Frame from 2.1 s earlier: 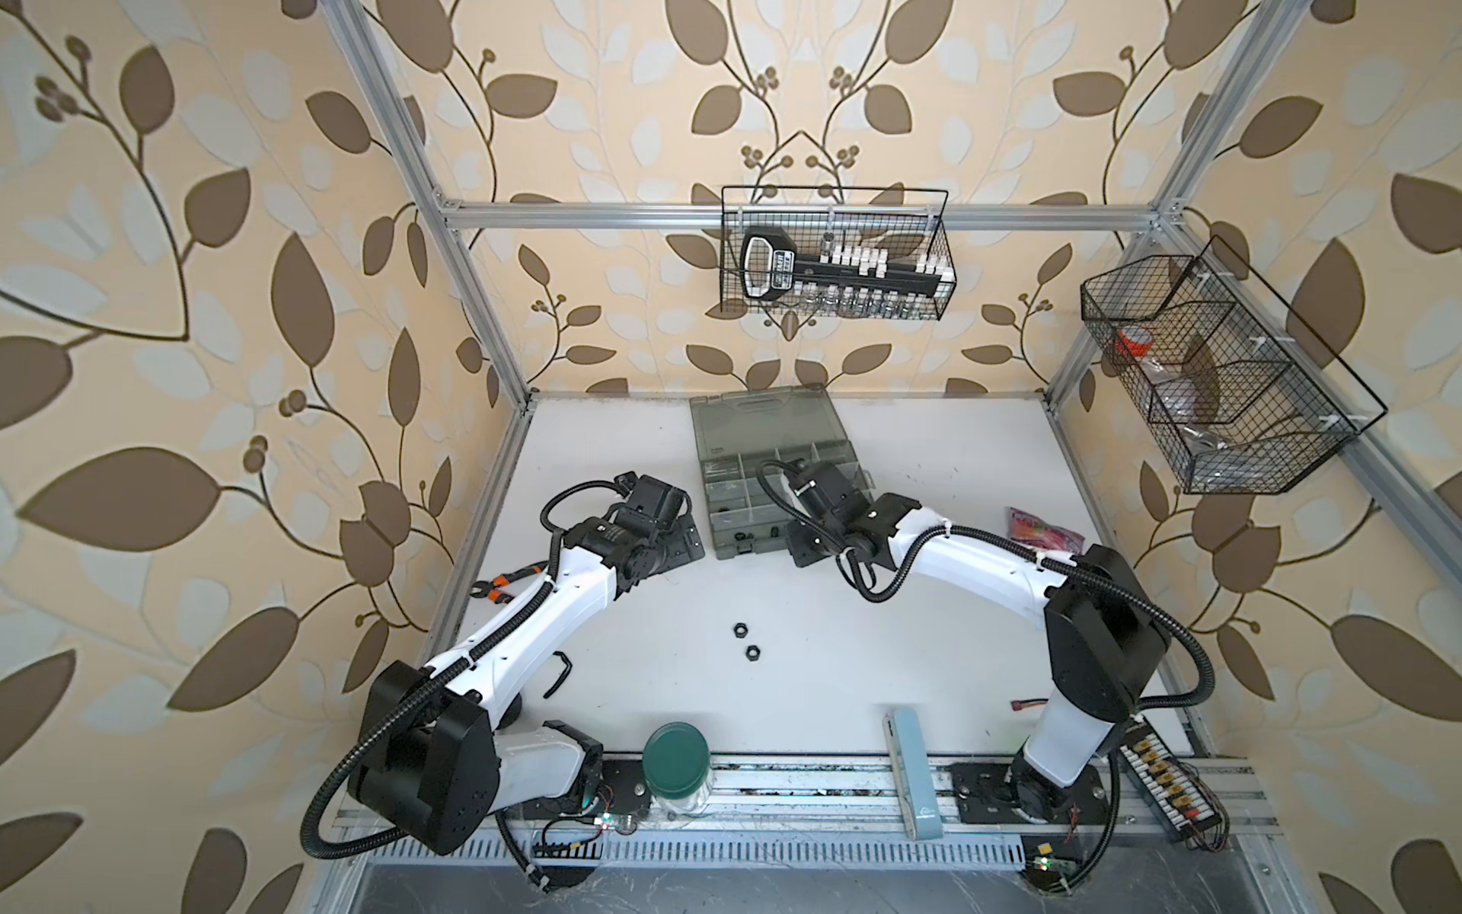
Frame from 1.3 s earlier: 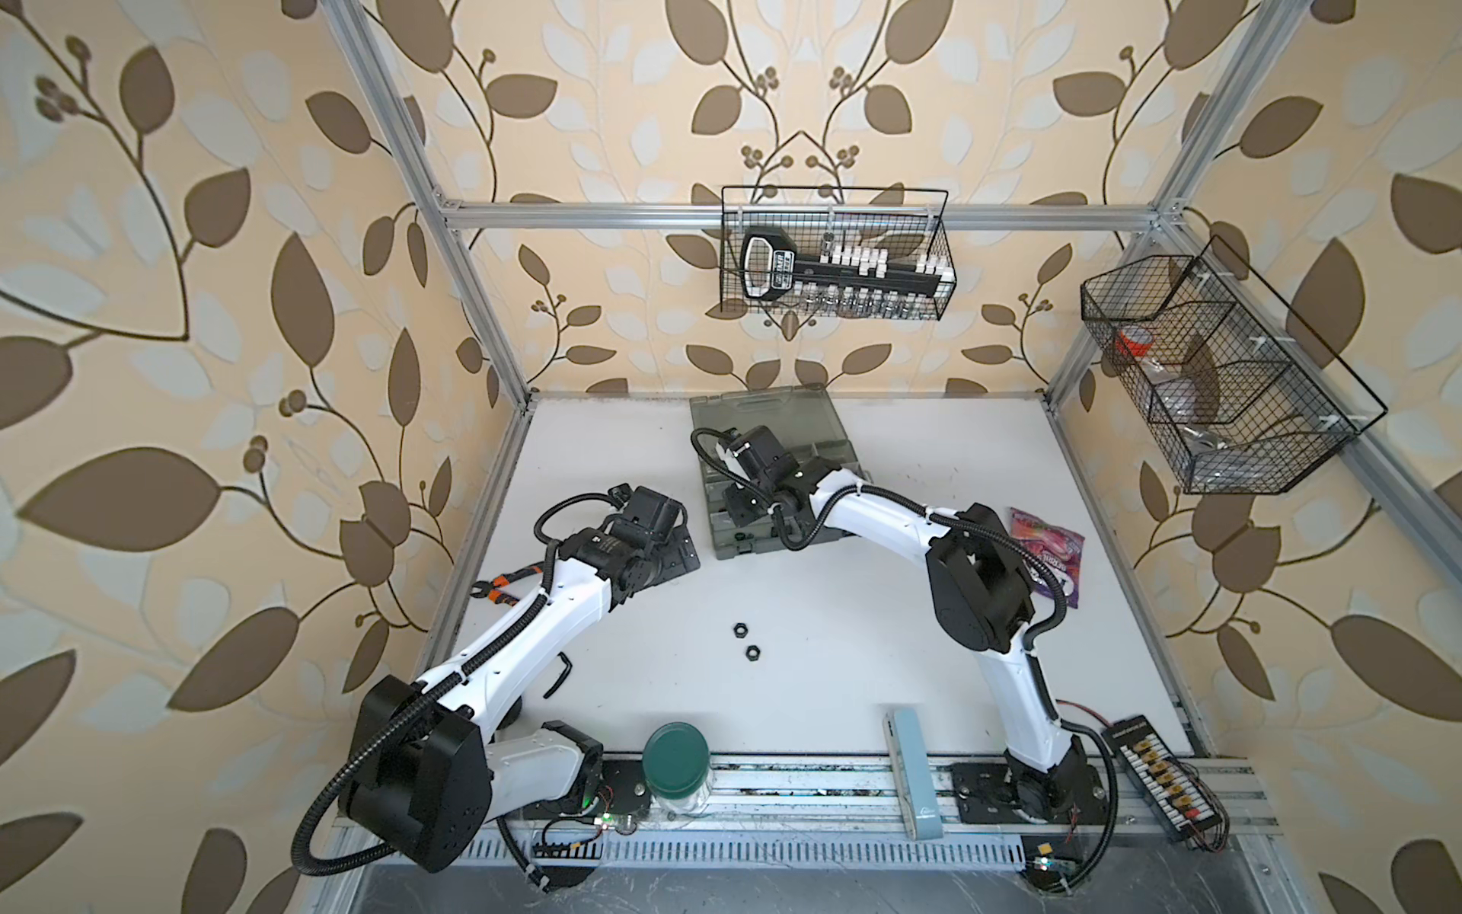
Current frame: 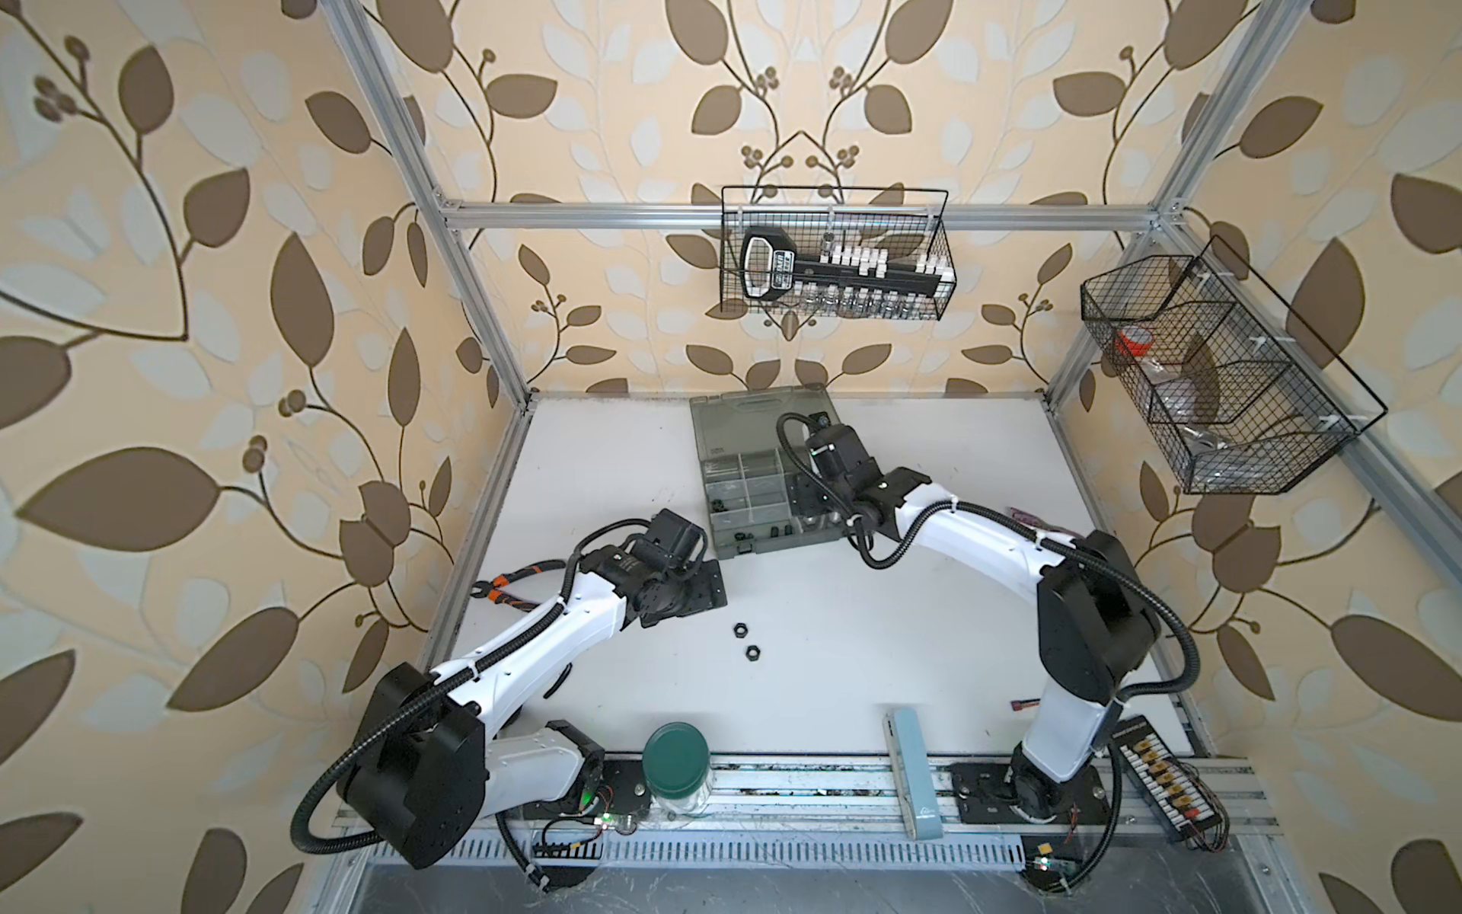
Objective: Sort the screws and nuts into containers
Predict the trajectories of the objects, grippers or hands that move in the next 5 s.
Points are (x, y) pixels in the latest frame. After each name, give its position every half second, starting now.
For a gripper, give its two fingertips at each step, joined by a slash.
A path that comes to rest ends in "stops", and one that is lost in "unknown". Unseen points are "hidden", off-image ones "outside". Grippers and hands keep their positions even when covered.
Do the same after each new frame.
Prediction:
robot's left gripper: (672, 605)/(722, 591) (714, 624)/(754, 623) (726, 631)/(756, 632) (729, 634)/(751, 635) (735, 632)/(747, 632) (732, 614)/(744, 614) (714, 501)/(726, 499) (724, 487)/(735, 487) (726, 500)/(741, 499) (716, 508)/(744, 505) (711, 577)/(747, 579)
robot's right gripper: (789, 487)/(833, 477) (827, 489)/(884, 484) (834, 482)/(893, 479) (834, 482)/(893, 479) (834, 482)/(893, 479) (838, 486)/(897, 483) (845, 514)/(903, 509) stops

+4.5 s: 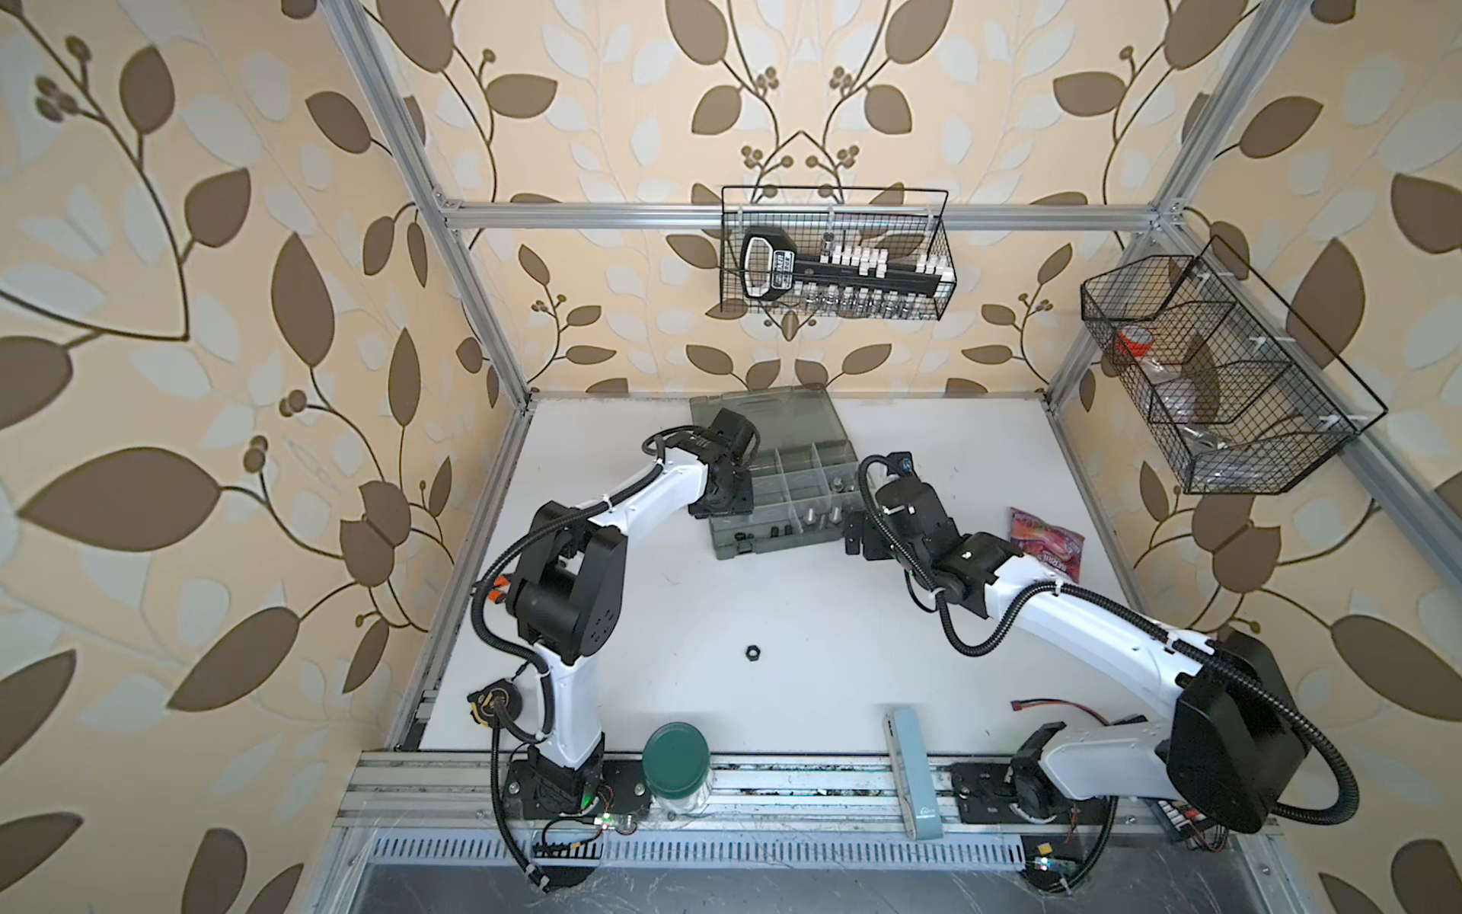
black hex nut: (752, 654) (752, 654) (752, 654) hidden hidden hidden hidden hidden hidden hidden (736, 498)
robot's left gripper: (716, 508)/(744, 505) (711, 577)/(747, 579) (731, 639)/(766, 648) (739, 654)/(769, 665) (740, 654)/(764, 663) (749, 653)/(761, 658) (751, 639)/(762, 642) (731, 514)/(742, 514) (727, 489)/(737, 489) (719, 495)/(746, 493) (688, 489)/(743, 484)
robot's right gripper: (847, 518)/(905, 515) (849, 520)/(908, 519) (852, 519)/(911, 518) (853, 520)/(912, 519) (854, 520)/(913, 519) (855, 520)/(914, 519) (855, 520)/(915, 519) (859, 516)/(919, 516) (862, 512)/(923, 513) (863, 511)/(923, 513) (878, 501)/(939, 506)

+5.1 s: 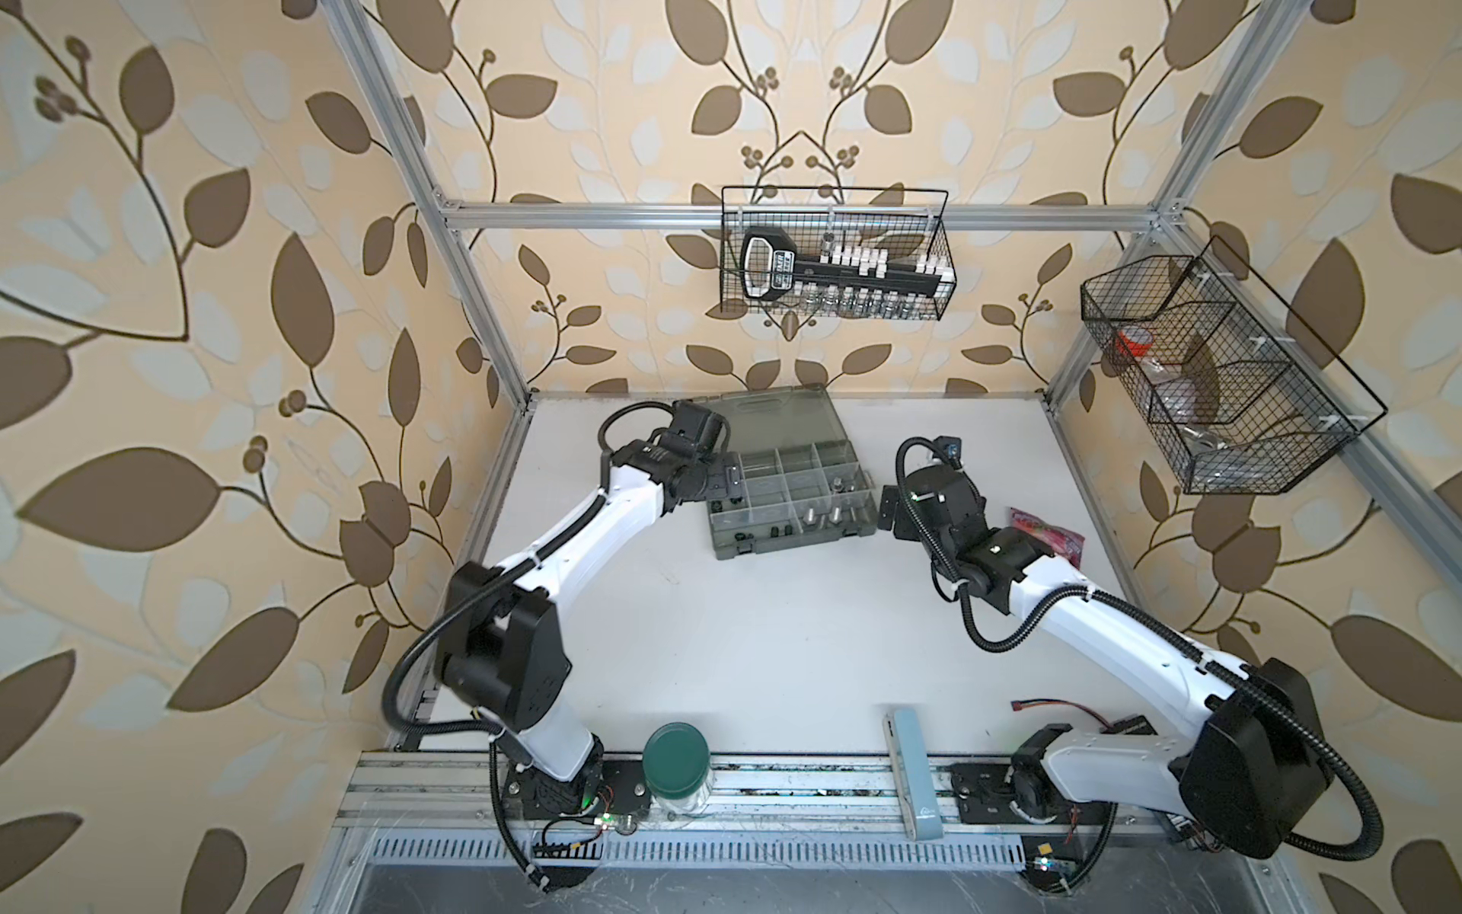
robot's left gripper: (671, 483)/(728, 477) (575, 525)/(635, 512) (560, 530)/(617, 517) (583, 538)/(636, 530) (595, 534)/(647, 530) stops
robot's right gripper: (889, 493)/(951, 500) (943, 493)/(1007, 502) (979, 496)/(1041, 513) (967, 488)/(1027, 499) (952, 495)/(1004, 500) (927, 488)/(973, 485) (956, 490)/(1011, 484) (946, 520)/(997, 514) stops

